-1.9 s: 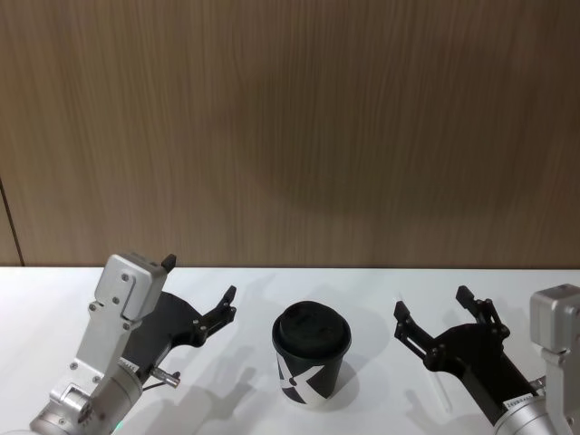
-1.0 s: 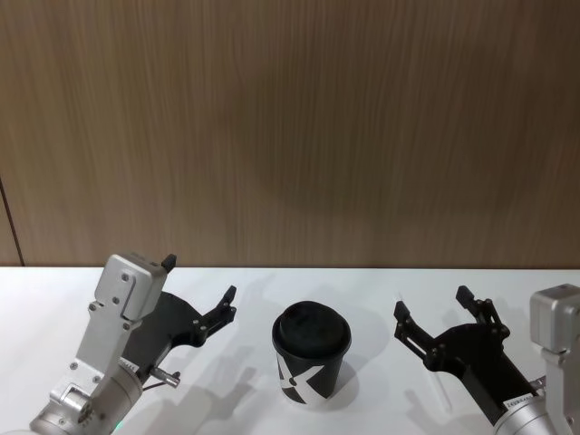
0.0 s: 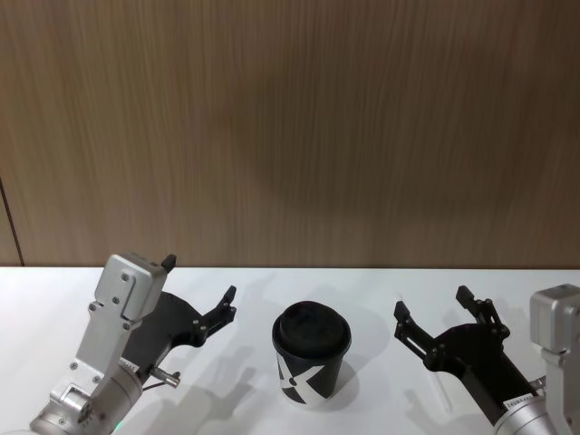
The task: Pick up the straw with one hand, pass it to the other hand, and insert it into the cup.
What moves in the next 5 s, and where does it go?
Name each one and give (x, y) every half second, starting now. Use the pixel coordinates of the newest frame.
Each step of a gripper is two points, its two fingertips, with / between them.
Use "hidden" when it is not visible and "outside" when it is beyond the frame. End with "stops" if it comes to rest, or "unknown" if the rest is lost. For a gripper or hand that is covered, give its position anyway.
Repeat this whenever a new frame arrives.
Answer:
robot's right gripper: (401, 305)/(462, 289) (402, 306)/(463, 290) (416, 320)/(475, 306) (418, 342)/(475, 325) (410, 359)/(465, 337) (413, 371)/(467, 356) (414, 383)/(468, 368) (411, 390)/(464, 374) (409, 390)/(462, 374) (409, 393)/(461, 377) (408, 397)/(460, 381)

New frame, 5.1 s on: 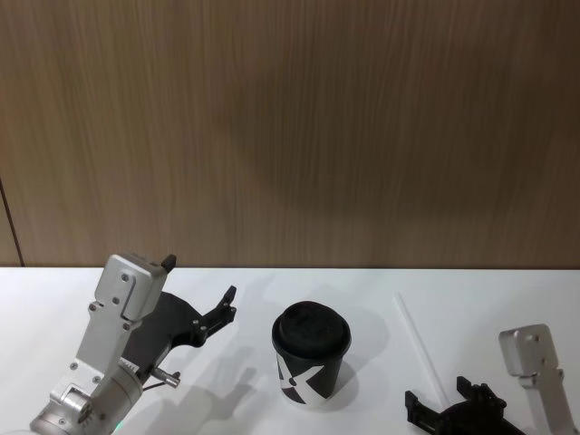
white straw: (423, 352) (423, 352) (411, 353) (405, 342) (408, 321) (406, 290) (397, 242) (383, 187) (365, 145) (350, 123) (349, 120)
robot's right gripper: (409, 397)/(460, 382) (420, 395)/(450, 386) (432, 394)/(438, 392) (435, 394)/(437, 393) (439, 378)/(441, 377) (443, 344)/(445, 344) (436, 305)/(438, 304) (428, 261)/(430, 260) (419, 240)/(421, 238) (411, 234)/(413, 232) (411, 233)/(413, 230)

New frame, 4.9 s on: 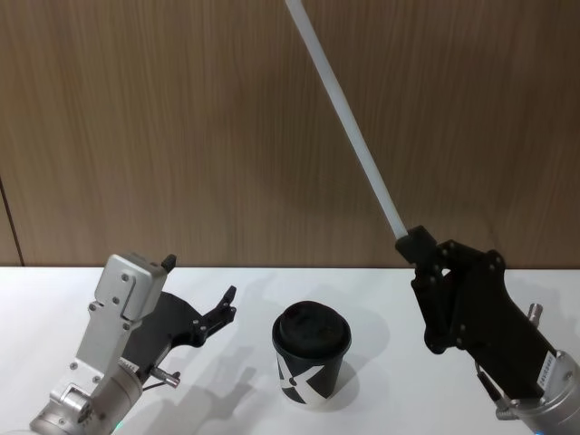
robot's left gripper: (173, 257)/(231, 288) (178, 256)/(236, 288) (190, 253)/(245, 285) (212, 224)/(263, 260) (238, 184)/(284, 222) (271, 152)/(311, 190) (302, 141)/(336, 181) (322, 140)/(350, 186) (339, 132)/(364, 185) (354, 126)/(382, 178) (362, 125)/(394, 171)

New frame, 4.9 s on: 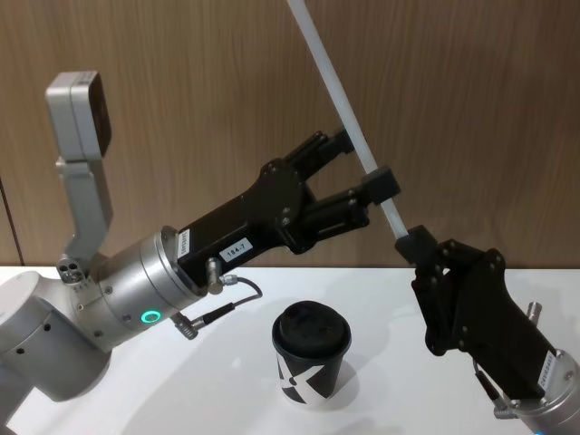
white straw: (349, 120) (353, 120) (357, 120) (356, 120) (354, 120) (354, 120) (351, 127) (334, 146) (307, 174) (285, 208) (291, 221)
robot's left gripper: (361, 125)/(392, 172) (371, 130)/(394, 161) (376, 142)/(383, 151) (375, 146)/(379, 151) (374, 148)/(376, 150) (374, 147)/(375, 149) (372, 154)/(374, 156) (348, 180)/(349, 181) (308, 205)/(309, 207) (287, 235)/(289, 236) (291, 244)/(293, 245)
robot's right gripper: (411, 233)/(413, 230) (411, 233)/(413, 231) (411, 233)/(413, 230) (411, 233)/(413, 231) (411, 233)/(413, 230) (397, 242)/(417, 212) (386, 259)/(427, 197) (384, 265)/(430, 195) stops

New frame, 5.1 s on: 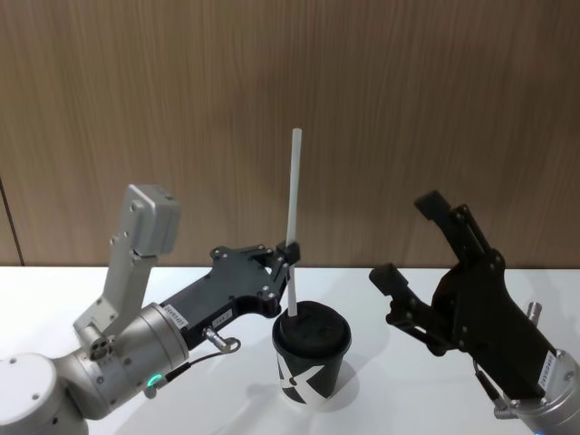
white straw: (293, 222) (307, 226) (327, 234) (336, 241) (337, 246) (341, 245) (340, 246) (340, 247) (340, 248) (341, 253) (340, 258)
robot's left gripper: (293, 244)/(295, 245) (309, 247)/(311, 248) (327, 254)/(329, 256) (335, 261)/(336, 262) (335, 264)/(337, 266) (339, 263)/(340, 265) (339, 263)/(340, 265) (338, 266)/(340, 268) (337, 267)/(339, 269) (339, 269)/(341, 271) (339, 274)/(340, 275)

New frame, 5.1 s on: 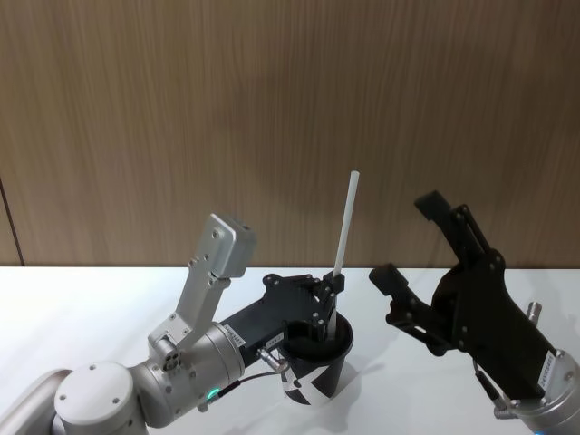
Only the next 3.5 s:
white straw: (340, 259) (336, 306) (341, 314) stops
robot's left gripper: (338, 275)/(340, 276) (336, 278)/(344, 284) (328, 270)/(357, 292) (308, 255)/(357, 292) (296, 241)/(347, 278) (282, 231)/(335, 267) (266, 223)/(323, 258) (255, 221)/(314, 254)
robot's right gripper: (384, 265)/(430, 195) (384, 265)/(430, 195) (384, 265)/(430, 195) (384, 265)/(430, 195) (389, 236)/(438, 176) (398, 197)/(453, 161) (407, 192)/(464, 167) (408, 197)/(465, 173)

